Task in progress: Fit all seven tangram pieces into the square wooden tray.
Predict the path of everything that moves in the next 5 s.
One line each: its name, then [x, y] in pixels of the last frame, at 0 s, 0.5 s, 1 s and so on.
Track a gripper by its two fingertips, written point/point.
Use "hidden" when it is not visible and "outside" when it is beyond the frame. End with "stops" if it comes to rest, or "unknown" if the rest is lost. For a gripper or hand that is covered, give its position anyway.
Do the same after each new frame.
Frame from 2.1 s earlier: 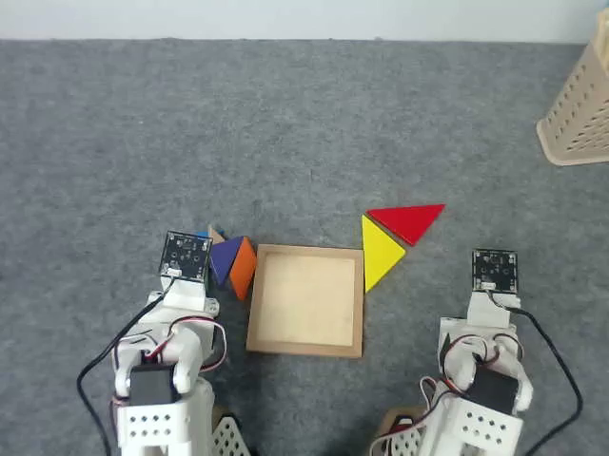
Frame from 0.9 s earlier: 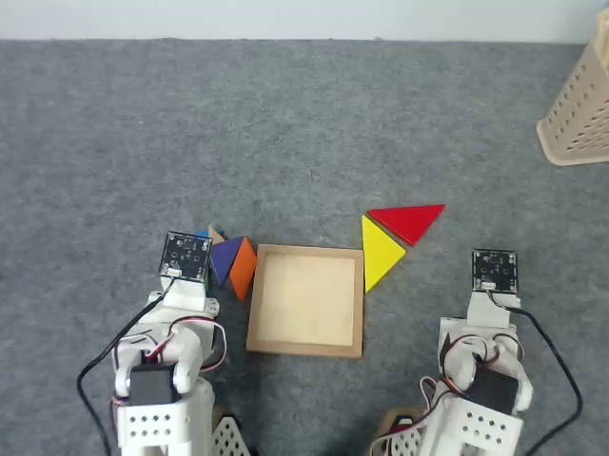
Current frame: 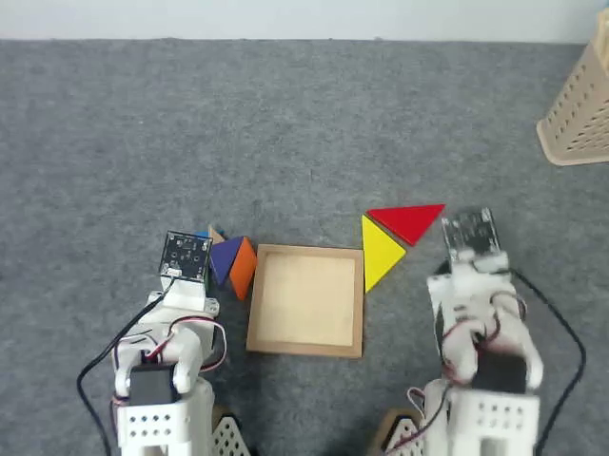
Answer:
yellow triangle: [379, 253] [379, 253] [379, 253] [396, 243] [412, 246] [418, 248] [423, 248] [428, 247] [426, 248] [375, 252] [324, 257]
red triangle: [408, 220] [408, 220] hidden hidden hidden [424, 212] [425, 211] [426, 209] stops
right gripper: [467, 260]/[459, 262] [396, 226]/[384, 229] [387, 226]/[374, 227] [414, 224]/[399, 225] [419, 215]/[403, 217] [433, 221]/[410, 227] [439, 227]/[415, 234] [440, 231]/[417, 238] [433, 235]/[413, 243] [381, 241]/[366, 252] [328, 248]/[318, 262]

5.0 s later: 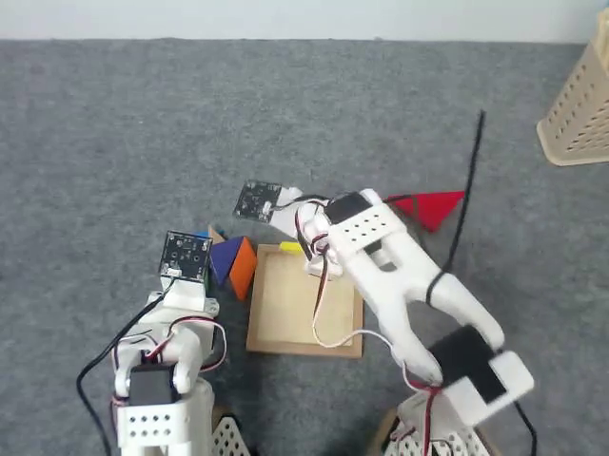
yellow triangle: [321, 257] [321, 264] [321, 270] [319, 279] [314, 285] [311, 281] [309, 273] [309, 268] [311, 268] [311, 268] [316, 264]
right gripper: [324, 248]/[315, 262] [322, 253]/[313, 268] [319, 258]/[311, 273] [331, 264]/[322, 279] [334, 265]/[325, 278] [330, 259]/[321, 270] [329, 251]/[321, 261] [346, 238]/[336, 245] [372, 240]/[362, 246] [364, 267]/[354, 274] [368, 262]/[358, 267]

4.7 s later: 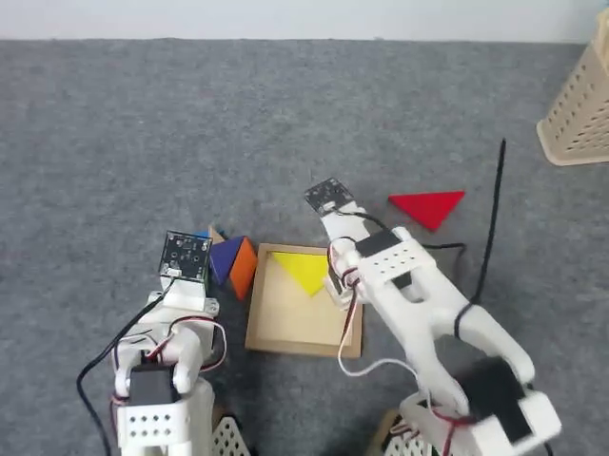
yellow triangle: [311, 268] [319, 262] [355, 243] stops
red triangle: [429, 206] [429, 206] [429, 206] [429, 206] [431, 208] [452, 226] [462, 236] [460, 237] [459, 238] [459, 242] [454, 248]
square wooden tray: [305, 300] [324, 294] [352, 274] stops
right gripper: [354, 270]/[344, 276] [377, 256]/[366, 260] [415, 249]/[403, 250] [438, 176]/[425, 177] [436, 190]/[425, 186] [454, 218]/[442, 213] [465, 229]/[451, 225] [469, 227]/[453, 223] [472, 227]/[452, 224] [468, 232]/[444, 235] [454, 237]/[428, 247]

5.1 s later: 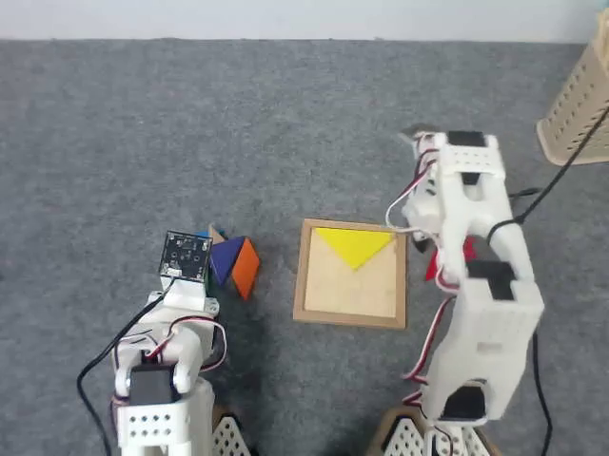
yellow triangle: [355, 243] [355, 243] [355, 243] [355, 243] [355, 243] [355, 243] [355, 243] [353, 243] [347, 242] stops
red triangle: [452, 249] [451, 251] [451, 252] [450, 252] [435, 253] [421, 254] [425, 253] stops
square wooden tray: [352, 274] [352, 274] [352, 274] [352, 274] [352, 274] [352, 274] [352, 274] [350, 273] [344, 272] [339, 271] [339, 271]
right gripper: [451, 237]/[423, 250] [447, 240]/[423, 254] [457, 234]/[433, 245] [460, 240]/[433, 248] [449, 228]/[423, 235] [440, 219]/[415, 227] [442, 241]/[416, 248] [450, 247]/[423, 254] [454, 246]/[428, 254] [460, 237]/[434, 245] [439, 244]/[412, 250]

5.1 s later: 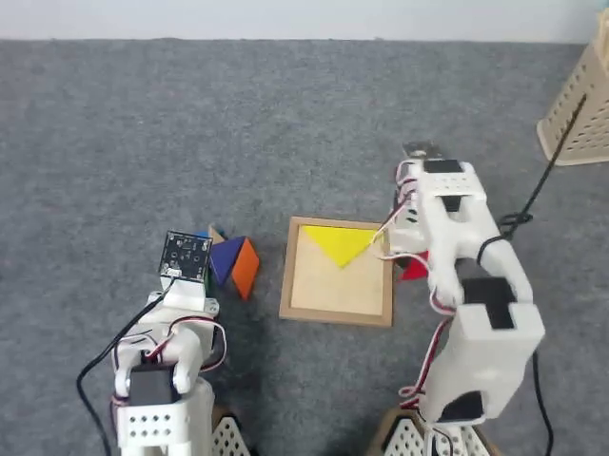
red triangle: [426, 254] [432, 261] [439, 261] [445, 261] [446, 263] [399, 246] [344, 253] [333, 257] [340, 254] [344, 266] [347, 277]
right gripper: [430, 251]/[402, 257] [440, 256]/[413, 264] [447, 254]/[424, 259] [452, 250]/[436, 252] [449, 260]/[434, 264] [403, 233]/[390, 238] [343, 240]/[333, 248] [332, 246]/[321, 256] [341, 241]/[326, 252] [343, 246]/[326, 258] [345, 251]/[326, 265]

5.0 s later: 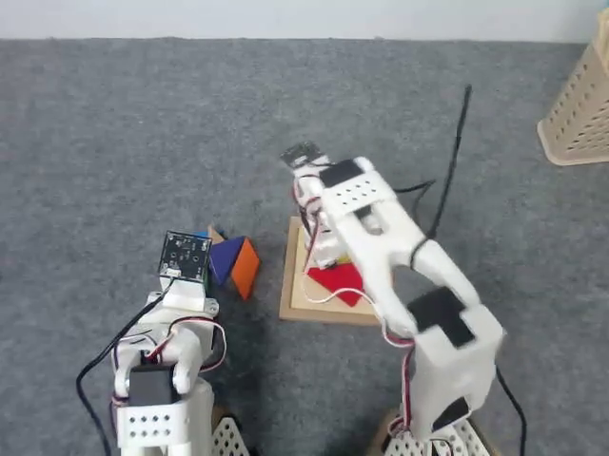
yellow triangle: [343, 241] [343, 241] [343, 241] [344, 241] [349, 242] [357, 247] stops
red triangle: [347, 277] [347, 277] [348, 277] [348, 282] [350, 282] [364, 278] [370, 279] [375, 280] [377, 281] stops
square wooden tray: [339, 271] [339, 271] [339, 271] [339, 272] [343, 274] [350, 278] stops
right gripper: [345, 251]/[326, 265] [319, 266]/[309, 279] [319, 294]/[311, 304] [322, 275]/[314, 284] [329, 247]/[321, 255] [375, 209]/[365, 214] [388, 204]/[378, 208] [400, 205]/[389, 208] [406, 226]/[395, 229] [412, 248]/[402, 251] [417, 265]/[406, 268]

